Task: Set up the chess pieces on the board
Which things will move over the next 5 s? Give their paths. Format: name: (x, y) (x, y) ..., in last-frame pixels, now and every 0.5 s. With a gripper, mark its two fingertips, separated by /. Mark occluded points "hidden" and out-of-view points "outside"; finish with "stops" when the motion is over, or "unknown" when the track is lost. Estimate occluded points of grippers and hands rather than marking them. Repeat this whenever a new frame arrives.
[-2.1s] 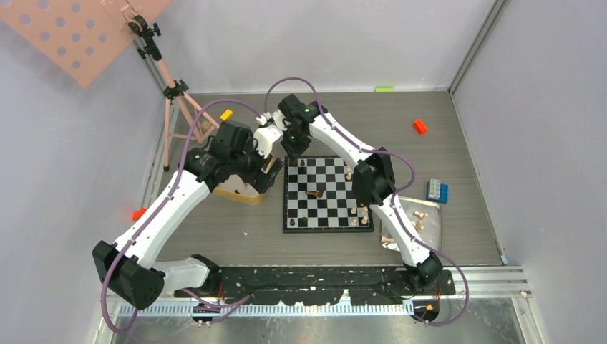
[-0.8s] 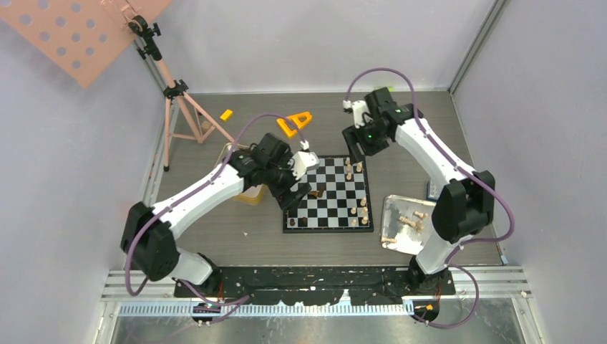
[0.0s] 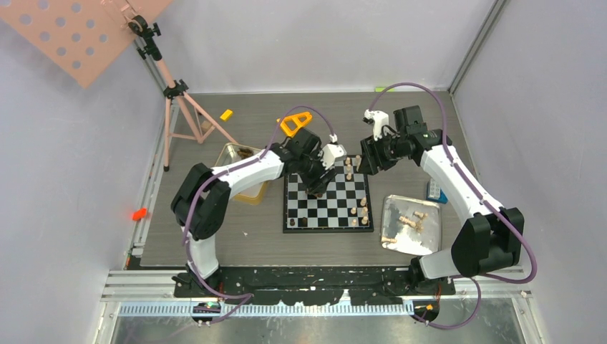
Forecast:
dark brown chess piece: (315, 194) (315, 194) (315, 194) (315, 194) (311, 199) (308, 204) stops
robot's left gripper: (319, 179)/(325, 191) (319, 185)/(325, 193) (321, 192)/(322, 193) (310, 192)/(310, 193) (295, 202)/(295, 203) (294, 202)/(294, 203) (292, 209)/(293, 210) (292, 205)/(295, 214) (304, 182)/(311, 196) (316, 181)/(323, 190) (321, 186)/(324, 190)

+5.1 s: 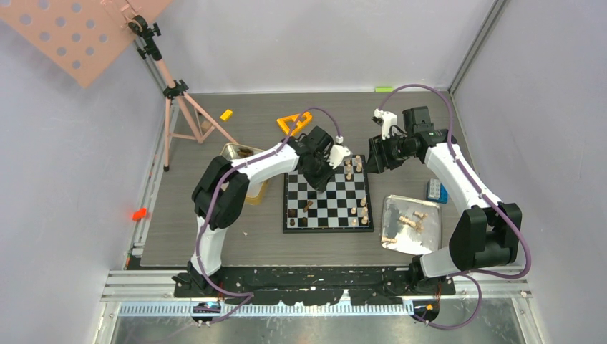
dark brown chess piece: (307, 205) (307, 205) (307, 205) (307, 205) (307, 205) (307, 205) (307, 205) (307, 205) (307, 205) (307, 205) (313, 194)
robot's left gripper: (322, 188)/(323, 190) (308, 174)/(308, 175) (304, 167)/(305, 168) (304, 167)/(305, 168) (303, 169)/(304, 170) (297, 166)/(308, 175) (293, 158)/(305, 171) (307, 194)/(313, 205) (304, 202)/(309, 211) (306, 207)/(308, 210) (312, 192)/(313, 194)
robot's right gripper: (366, 170)/(376, 165) (366, 170)/(376, 165) (366, 170)/(376, 165) (366, 170)/(376, 165) (366, 170)/(376, 165) (367, 170)/(377, 165) (359, 181)/(368, 173) (358, 178)/(367, 171) (365, 174)/(375, 167) (366, 173)/(376, 167) (360, 161)/(371, 158)

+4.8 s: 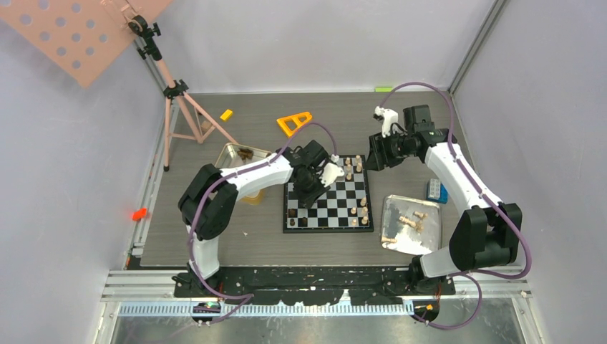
dark brown chess piece: (307, 205) (325, 170) (328, 163) hidden hidden (329, 157) (328, 149) (328, 148) (328, 149) (329, 151) (324, 166)
robot's left gripper: (308, 203)/(310, 205) (323, 167)/(325, 170) (324, 167)/(326, 170) (323, 167)/(325, 170) (323, 168)/(325, 171) (313, 154)/(325, 167) (323, 151)/(330, 159) (326, 152)/(330, 157) (328, 149)/(330, 152) (327, 151)/(328, 153) (319, 179)/(320, 182)
robot's right gripper: (366, 167)/(376, 163) (345, 154)/(352, 154) (327, 158)/(332, 160) (325, 164)/(328, 165) (325, 165)/(326, 166) (334, 153)/(334, 154) (332, 145)/(332, 147) (332, 145)/(332, 147) (331, 146)/(332, 148) (332, 145)/(332, 149) (372, 130)/(373, 137)

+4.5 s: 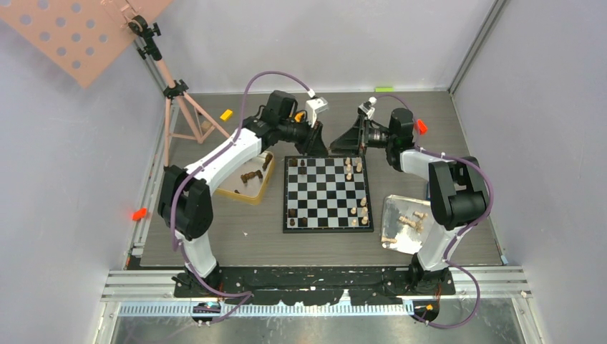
dark brown chess piece: (329, 151) (324, 168) (319, 184) (315, 198) (315, 198) (315, 198) (315, 198) (315, 198) (313, 197) (301, 197) (292, 202)
robot's left gripper: (326, 151)/(328, 153) (319, 181)/(319, 184) (309, 196)/(310, 199) (311, 196)/(311, 199) (313, 193)/(313, 202) (300, 184)/(303, 201) (261, 154)/(276, 167) (253, 151)/(269, 160) (253, 150)/(270, 159) (230, 143)/(250, 147) (221, 140)/(241, 142)
robot's right gripper: (332, 145)/(333, 149) (374, 129)/(375, 137) (386, 136)/(389, 142) (386, 138)/(389, 144) (385, 139)/(389, 144) (382, 145)/(387, 150) (329, 177)/(338, 169) (314, 201)/(319, 192) (313, 196)/(315, 194) (297, 197)/(298, 195) (292, 202)/(293, 200)

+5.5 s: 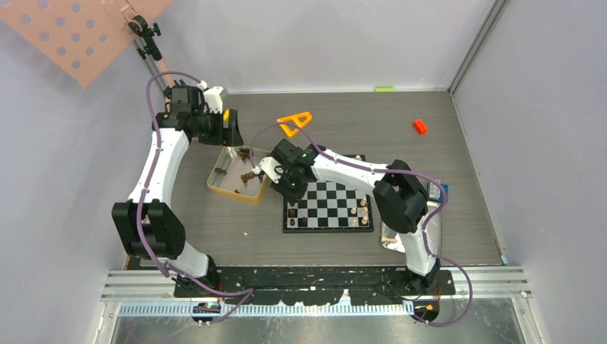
dark brown chess piece: (259, 175) (259, 175) (259, 175) (259, 174) (259, 173) (258, 160) (268, 162) (293, 163) (293, 172) (293, 178) (293, 178)
robot's left gripper: (223, 140)/(242, 142) (225, 146)/(244, 149) (249, 162)/(260, 171) (253, 166)/(261, 172) (260, 167)/(261, 168) (258, 154)/(259, 155) (269, 156)/(271, 157) (293, 161)/(294, 163) (296, 169)/(297, 171) (294, 174)/(296, 175) (291, 172)/(297, 179)
robot's right gripper: (292, 202)/(293, 199) (287, 193)/(295, 179) (318, 164)/(328, 153) (328, 170)/(339, 161) (330, 171)/(340, 163) (333, 170)/(344, 162) (339, 168)/(349, 162) (346, 166)/(357, 159) stops

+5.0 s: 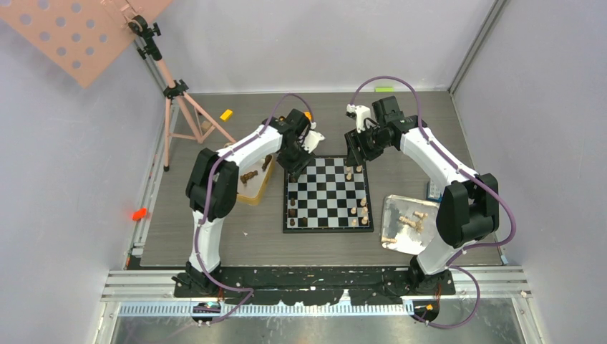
robot's left gripper: (290, 172)/(297, 179) (278, 163)/(288, 173) (242, 161)/(252, 166) (242, 172)/(250, 177) (242, 176)/(248, 180) (243, 179)/(246, 181) (244, 174)/(246, 175) (259, 158)/(260, 159) (294, 162)/(295, 163) (301, 174)/(302, 176) (300, 176)/(301, 177)

